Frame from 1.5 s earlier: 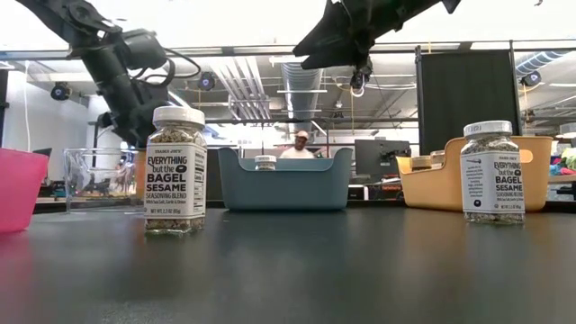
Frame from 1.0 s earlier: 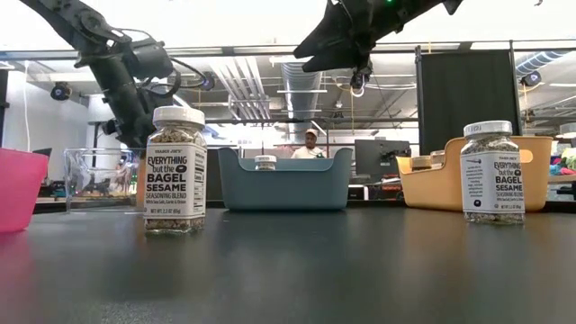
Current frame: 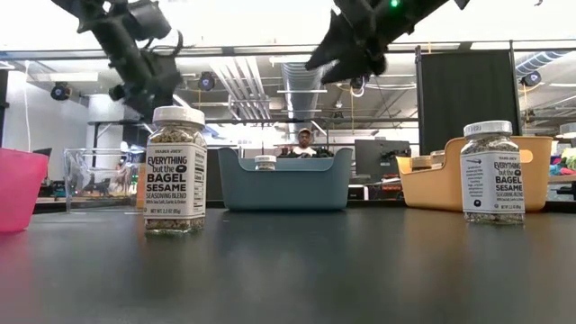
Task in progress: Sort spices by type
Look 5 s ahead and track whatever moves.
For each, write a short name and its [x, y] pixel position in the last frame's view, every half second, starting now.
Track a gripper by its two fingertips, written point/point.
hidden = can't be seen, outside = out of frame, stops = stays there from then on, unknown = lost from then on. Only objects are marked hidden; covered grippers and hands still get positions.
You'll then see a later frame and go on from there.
white-label bagel seasoning jar: [492, 173] [492, 173] [492, 173] [492, 173] [492, 173] [492, 173] [493, 172] [465, 150] [394, 96] [333, 79] [314, 115]
left gripper: [149, 125]/[176, 120] [171, 97]/[188, 87] [193, 69]/[201, 55] [194, 70]/[203, 57] [194, 71]/[203, 59] [195, 72]/[203, 60] [196, 75]/[204, 65] stops
right gripper: [305, 68]/[321, 82] [379, 66]/[392, 81] [453, 63]/[464, 81] [469, 88]/[485, 99] [475, 126]/[495, 127] [473, 154]/[502, 148] [466, 162]/[501, 156] [444, 140]/[471, 135] [380, 83]/[407, 82] [326, 75]/[341, 72] [309, 114]/[315, 110]

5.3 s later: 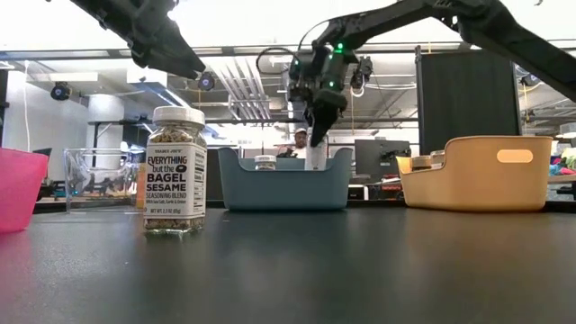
white-label bagel seasoning jar: [317, 151] [312, 160] [318, 175] [315, 179] [311, 183] stops
left gripper: [197, 79]/[206, 69] [197, 79]/[206, 69] [197, 79]/[206, 69] [197, 79]/[206, 69] [197, 79]/[206, 69] [197, 79]/[206, 69] [197, 79]/[206, 69] [197, 79]/[206, 69] [198, 79]/[207, 69] [202, 61]/[209, 45] [201, 32]/[200, 6]
right gripper: [312, 148]/[318, 144] [307, 154]/[313, 150] [316, 168]/[322, 164] [312, 171]/[319, 167] [312, 172]/[318, 167] [312, 167]/[316, 163] [330, 149]/[332, 144] [322, 100]/[326, 96] [311, 44]/[316, 43] [326, 28]/[332, 30] [393, 59]/[397, 61]

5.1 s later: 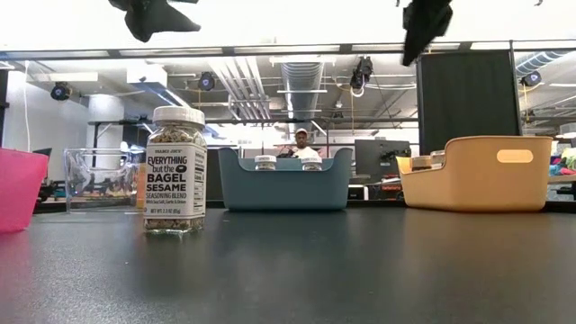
purple-label spice jar: hidden hidden hidden hidden hidden hidden hidden hidden [331, 67] [317, 61] [300, 54]
left gripper: [201, 28]/[198, 1] [200, 26]/[199, 22] [200, 25]/[202, 20] [203, 25]/[204, 20] [213, 31]/[213, 9] [214, 29]/[214, 8] [214, 29]/[214, 7] [222, 30]/[222, 10] [235, 32]/[236, 15] [257, 37]/[253, 27] [282, 43]/[270, 40]
right gripper: [403, 64]/[407, 66] [506, 76]/[511, 78] [574, 36]/[574, 38] [574, 54]/[574, 56] [574, 76]/[574, 79] [574, 124]/[574, 125] [574, 144]/[574, 144] [493, 112]/[502, 114] [354, 59]/[378, 65] [312, 43]/[339, 51] [294, 36]/[322, 47]

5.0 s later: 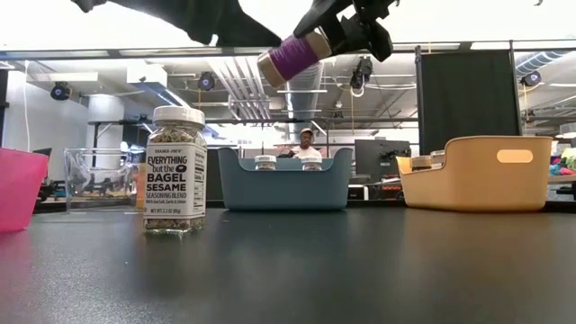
purple-label spice jar: [300, 54] [306, 58] [295, 50] [274, 41] [272, 33] [274, 8] hidden hidden hidden hidden hidden
left gripper: [282, 43]/[270, 40] [284, 57]/[277, 50] [287, 54]/[277, 47] [284, 64]/[270, 52] [285, 59]/[270, 49] [289, 20]/[274, 12] outside outside outside outside outside
right gripper: [294, 36]/[322, 47] [302, 42]/[327, 51] [291, 34]/[315, 41] [269, 27]/[293, 31] [269, 5]/[297, 25] outside outside outside outside outside outside

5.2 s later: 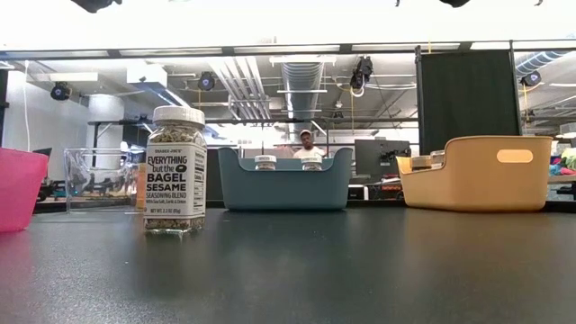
purple-label spice jar: hidden hidden [343, 2] [339, 22] [328, 26] [324, 25] [324, 24] [325, 26] [318, 29] [272, 33] [192, 76]
left gripper: outside [285, 0]/[280, 0] [271, 16]/[274, 0] [274, 14]/[274, 9] [276, 13]/[276, 7] [286, 11]/[284, 6] [299, 12]/[293, 5] [306, 13]/[300, 6] [304, 14]/[296, 9] [268, 10]/[256, 11] [198, 60]/[188, 57]
right gripper: outside outside outside [312, 21]/[331, 11] [303, 30]/[319, 18] [301, 30]/[316, 19] [300, 29]/[316, 18] [301, 31]/[317, 20] [303, 29]/[320, 18] [309, 5]/[328, 0] [313, 22]/[332, 20]

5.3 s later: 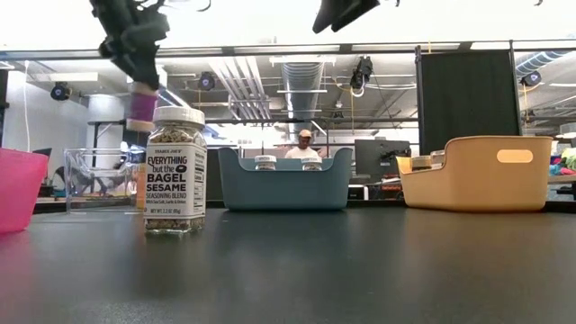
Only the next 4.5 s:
purple-label spice jar: [144, 102] [130, 110] [117, 118] [113, 126] [120, 135] [120, 141] [120, 146] [121, 152] [124, 159] [126, 166]
left gripper: [156, 90]/[147, 86] [143, 97]/[132, 92] [131, 105]/[118, 99] [127, 114]/[114, 109] [133, 124]/[121, 119] [134, 130]/[121, 124] [134, 135]/[121, 130] [135, 141]/[122, 136] [137, 148]/[125, 143] [139, 154]/[127, 149]
right gripper: [315, 32]/[334, 31] [311, 43]/[330, 43] [309, 52]/[327, 53] [309, 56]/[327, 56] [309, 59]/[327, 60] stops

